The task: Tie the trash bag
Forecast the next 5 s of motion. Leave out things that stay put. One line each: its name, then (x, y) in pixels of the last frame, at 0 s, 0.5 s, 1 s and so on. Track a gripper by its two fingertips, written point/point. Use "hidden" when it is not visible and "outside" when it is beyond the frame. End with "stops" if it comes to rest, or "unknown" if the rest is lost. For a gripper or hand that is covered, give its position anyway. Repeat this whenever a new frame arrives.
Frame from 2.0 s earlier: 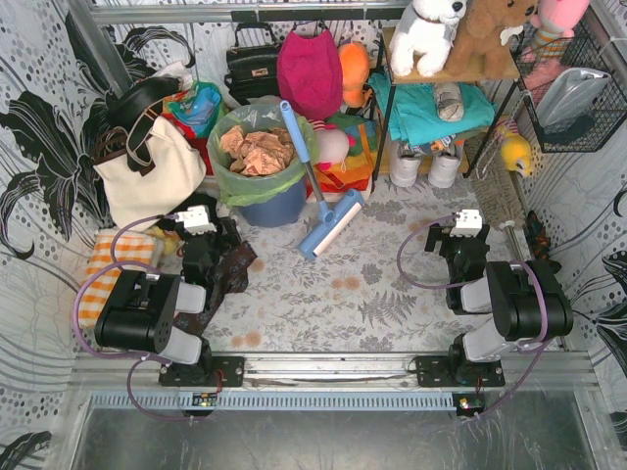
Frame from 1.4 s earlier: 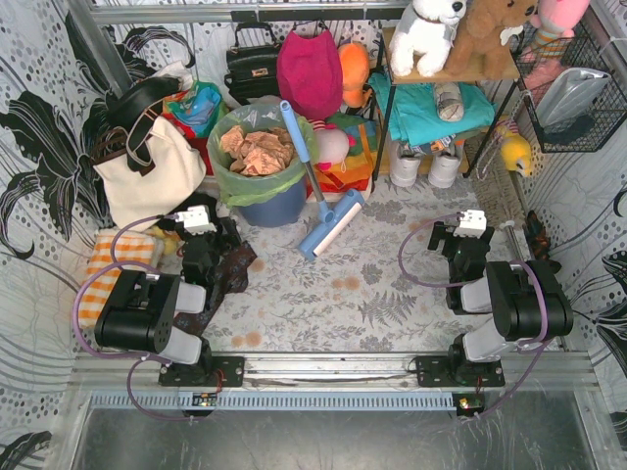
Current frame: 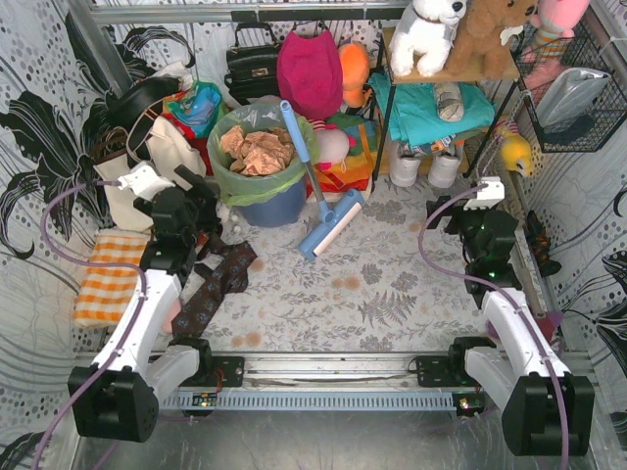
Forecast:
blue long-handled lint roller: (319, 189) (319, 189) (319, 189) (319, 189) (318, 188) (344, 179) (406, 161) (448, 161) (455, 158) stops
robot's left gripper: (172, 197)/(201, 176) (187, 190)/(222, 181) (189, 194)/(223, 186) (186, 193)/(221, 185) (185, 193)/(220, 185) (186, 194)/(220, 186) (185, 194)/(220, 186) (184, 194)/(220, 186) (183, 195)/(219, 187) stops
robot's right gripper: (428, 199)/(462, 197) (397, 190)/(420, 177) (333, 151)/(353, 134) (289, 139)/(306, 123) (283, 138)/(294, 128) (300, 133)/(306, 129) (400, 105)/(408, 103) (471, 110)/(479, 111) (477, 108)/(484, 109) (468, 96)/(490, 99) (473, 90)/(505, 97)

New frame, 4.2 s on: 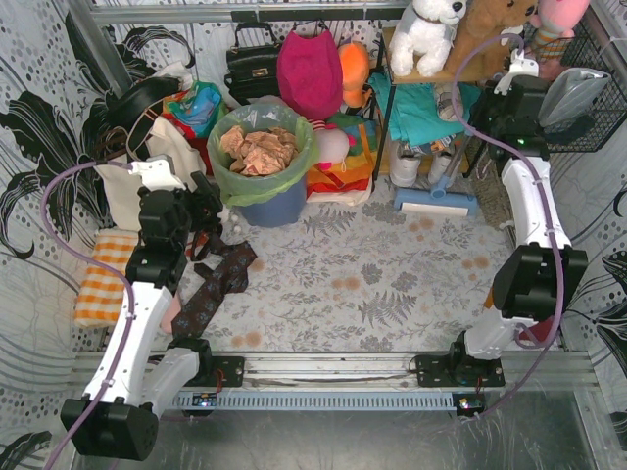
blue trash bin: (264, 168) (264, 168) (264, 168) (264, 168) (264, 168) (264, 168) (265, 168) (266, 168) (268, 169) (281, 176) (306, 195)
green trash bag with crumpled paper: (263, 154) (263, 154) (263, 154) (263, 154) (263, 154) (264, 154) (265, 154) (266, 154) (268, 155) (280, 167) (306, 190)
robot's left gripper: (182, 195)/(218, 187) (177, 195)/(214, 187) (182, 192)/(215, 179) (193, 185)/(220, 165) (191, 175)/(214, 152) (201, 160)/(217, 148) (209, 152)/(217, 148) (213, 153)/(217, 151) (219, 155)/(221, 154) (228, 167)/(230, 166) (270, 190)/(272, 189)
robot's right gripper: (475, 103)/(483, 104) (470, 90)/(499, 95) (452, 106)/(479, 111) (357, 129)/(376, 128) (309, 115)/(324, 116) (305, 127)/(317, 129) (304, 129)/(312, 130) (305, 130)/(309, 130) (308, 130)/(308, 130) (320, 150)/(321, 150) (362, 176)/(362, 176)

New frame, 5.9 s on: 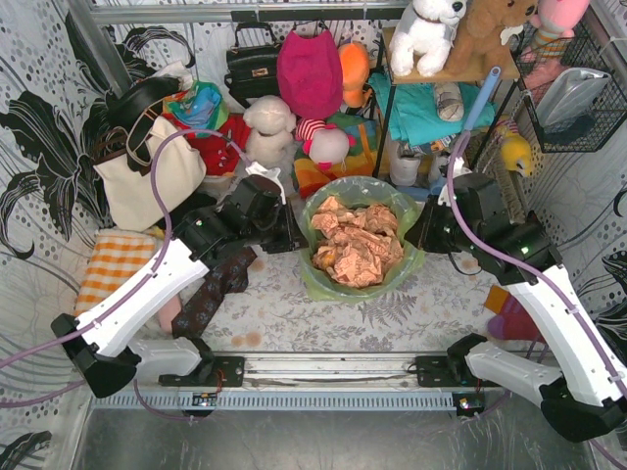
blue trash bin: (359, 237) (352, 241) (353, 256) (351, 258) (349, 254) (345, 250) stops
green trash bag with crumpled paper: (360, 239) (354, 243) (354, 258) (352, 257) (350, 247) (345, 241) stops
robot's left gripper: (309, 248)/(311, 248) (302, 253)/(305, 253) (301, 268)/(303, 268) (298, 267)/(307, 265) (297, 242)/(315, 240) (272, 228)/(291, 223) (266, 264)/(283, 255) (273, 274)/(287, 264) (286, 276)/(298, 267) (287, 283)/(299, 275) (295, 278)/(304, 271)
robot's right gripper: (405, 235)/(406, 235) (399, 238)/(399, 238) (400, 251)/(400, 251) (398, 246)/(399, 246) (388, 231)/(406, 233) (395, 220)/(416, 223) (410, 214)/(431, 219) (401, 206)/(422, 211) stops

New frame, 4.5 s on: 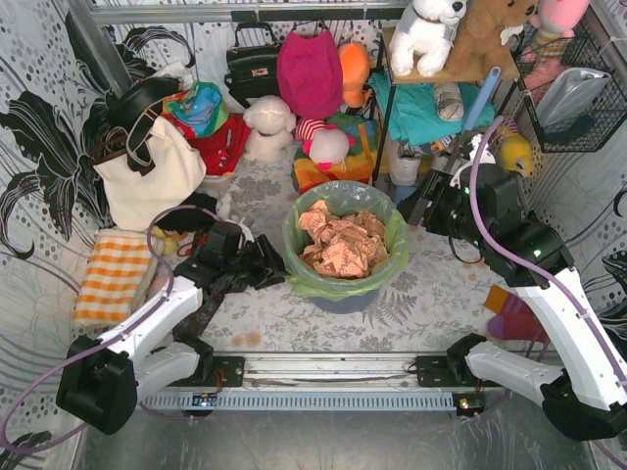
robot's left gripper: (287, 282)/(299, 274) (294, 279)/(303, 272) (299, 278)/(301, 276) (298, 266)/(298, 266) (300, 255)/(300, 255) (300, 254)/(300, 254) (300, 254)/(300, 254) (301, 251)/(301, 251) (300, 252)/(300, 252) (300, 248)/(300, 248) (299, 246)/(299, 246)
robot's right gripper: (399, 204)/(419, 210) (399, 205)/(419, 210) (404, 212)/(425, 218) (423, 227)/(443, 234) (402, 246)/(420, 253) (407, 267)/(415, 270) (408, 257)/(422, 262) (406, 253)/(409, 255) (410, 274)/(410, 274) (413, 253)/(425, 256) (399, 250)/(407, 255)

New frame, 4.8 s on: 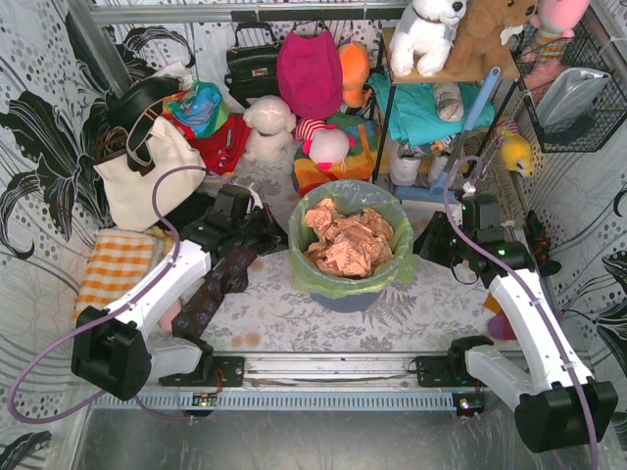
blue trash bin: (348, 249) (348, 249) (348, 249) (348, 249) (348, 247) (348, 242) (351, 245) (359, 253) (353, 250) (343, 243) (332, 236)
green trash bag with crumpled paper: (350, 240) (350, 240) (350, 239) (350, 238) (349, 234) (347, 227) (344, 224) (349, 227) (346, 217) (341, 205) (335, 192)
robot's left gripper: (299, 247)/(299, 247) (297, 246)/(297, 246) (293, 233)/(293, 233) (292, 221)/(292, 221) (292, 210)/(292, 210) (307, 195)/(307, 195) (306, 169)/(306, 169) (304, 142)/(304, 142) (298, 143)/(298, 143) (291, 128)/(291, 128) (285, 101)/(285, 101)
robot's right gripper: (408, 247)/(419, 251) (397, 258)/(398, 258) (411, 241)/(411, 241) (420, 219)/(420, 219) (403, 196)/(403, 196) (368, 165)/(368, 165) (341, 152)/(341, 152) (368, 126)/(368, 126) (373, 134)/(373, 134) (376, 120)/(376, 120) (381, 106)/(381, 106)

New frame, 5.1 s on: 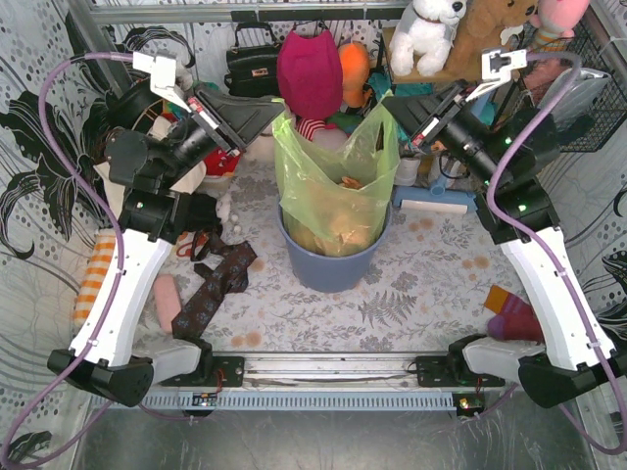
robot's left gripper: (280, 102)/(280, 102) (271, 110)/(275, 111) (267, 106)/(277, 108) (272, 145)/(285, 140) (294, 151)/(305, 146) (303, 142)/(306, 140) (297, 123)/(297, 123) (299, 89)/(299, 89) (287, 97)/(287, 97) (279, 132)/(279, 132) (281, 159)/(280, 159)
robot's right gripper: (387, 97)/(387, 97) (389, 93)/(389, 93) (389, 112)/(405, 111) (393, 121)/(414, 119) (394, 122)/(415, 121) (407, 130)/(421, 130) (429, 124)/(429, 124) (435, 96)/(435, 96) (414, 86)/(417, 85) (385, 107)/(408, 104) (390, 130)/(409, 127)

